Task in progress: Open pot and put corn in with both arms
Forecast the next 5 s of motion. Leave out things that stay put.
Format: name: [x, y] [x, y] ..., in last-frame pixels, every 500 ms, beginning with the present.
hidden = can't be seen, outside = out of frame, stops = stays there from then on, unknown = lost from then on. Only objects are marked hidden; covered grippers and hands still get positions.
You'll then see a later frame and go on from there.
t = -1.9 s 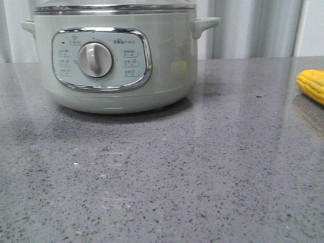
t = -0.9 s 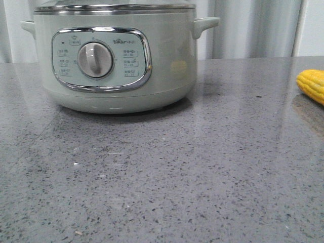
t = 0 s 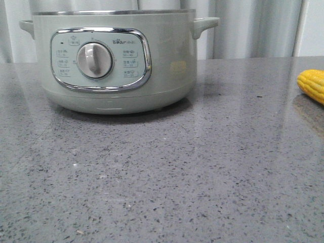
glass pot lid: hidden [5, 91] [7, 96] [9, 100] stops

